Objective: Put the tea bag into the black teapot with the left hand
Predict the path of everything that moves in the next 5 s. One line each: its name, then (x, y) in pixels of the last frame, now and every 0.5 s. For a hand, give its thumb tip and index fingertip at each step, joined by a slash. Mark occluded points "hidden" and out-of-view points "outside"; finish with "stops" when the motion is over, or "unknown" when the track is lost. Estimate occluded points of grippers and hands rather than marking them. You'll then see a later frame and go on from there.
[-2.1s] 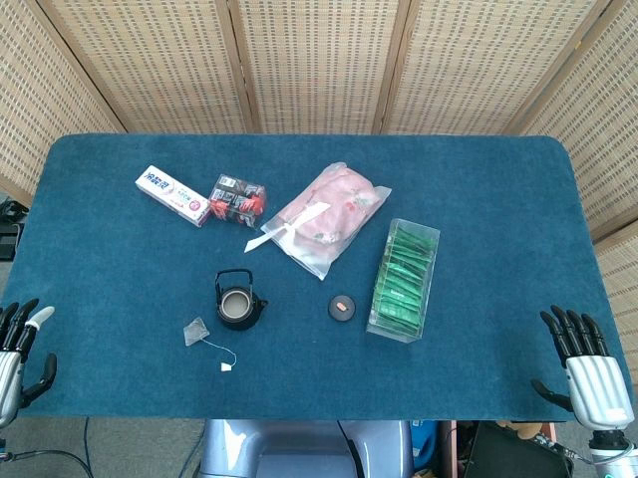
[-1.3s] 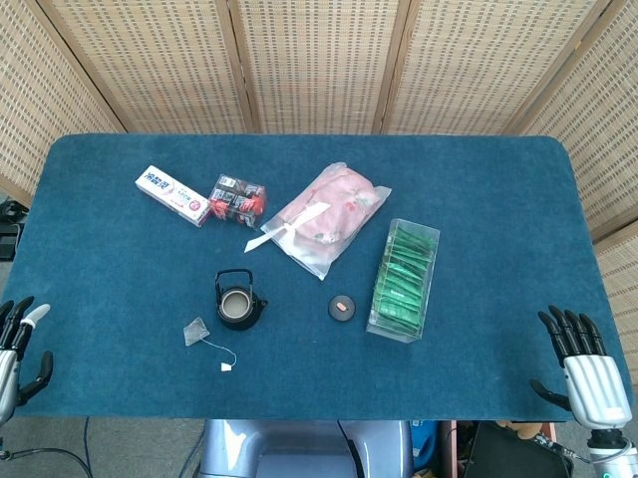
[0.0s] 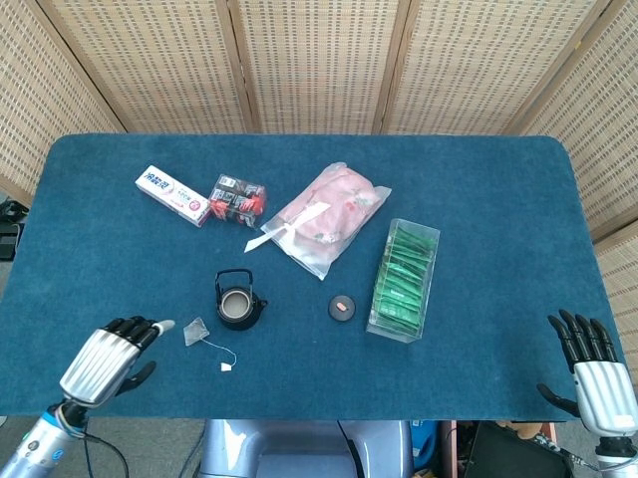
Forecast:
tea bag with string and tag: (197, 333) (197, 333) (197, 333) (197, 333) (197, 333) (197, 333) (197, 333) (197, 333) (197, 333) (206, 337) (222, 341)
left robot hand: (154, 363)/(172, 324) (190, 370)/(203, 345) (207, 377)/(218, 356) (214, 386)/(223, 367) (213, 375)/(222, 360) (217, 374)/(227, 358) (221, 373)/(232, 358) (223, 374)/(232, 361) (225, 374)/(232, 363) (221, 358)/(226, 347) (216, 332)/(219, 321)
right robot hand: (539, 386)/(550, 318) (543, 387)/(555, 319) (545, 389)/(558, 321) (547, 389)/(561, 322) (547, 389)/(561, 322) (549, 391)/(563, 322) stops

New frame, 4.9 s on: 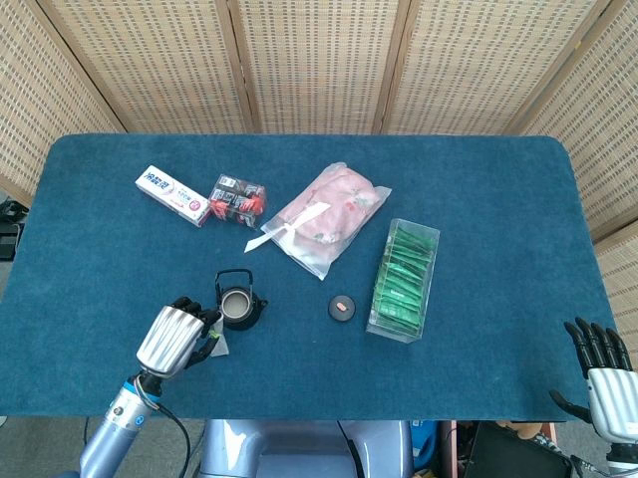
tea bag with string and tag: (218, 344) (236, 329) (237, 322) (240, 300) (235, 303) stops
left robot hand: (215, 338)/(218, 327) (216, 312)/(219, 300) (217, 296)/(220, 285) (213, 290)/(215, 280) (203, 304)/(206, 294) (195, 329)/(199, 320) (189, 347)/(198, 333) (189, 356)/(212, 320) (191, 350)/(227, 306) (194, 347)/(229, 304) (199, 345)/(227, 308)

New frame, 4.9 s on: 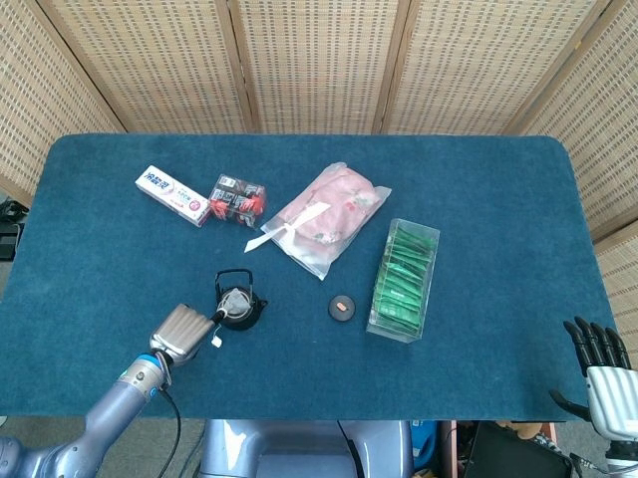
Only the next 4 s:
left robot hand: (198, 345)/(226, 308) (201, 345)/(228, 309) (209, 345)/(236, 308) (211, 342)/(236, 307) (209, 342)/(235, 306) (207, 339)/(233, 303) (196, 335)/(222, 297) (155, 332)/(174, 285) (118, 330)/(122, 277)
right robot hand: (551, 391)/(565, 323) (551, 391)/(565, 323) (551, 391)/(566, 323) (552, 391)/(567, 322) (553, 391)/(568, 323) (553, 391)/(567, 322) (552, 391)/(566, 321) (548, 387)/(561, 319) (543, 383)/(554, 316)

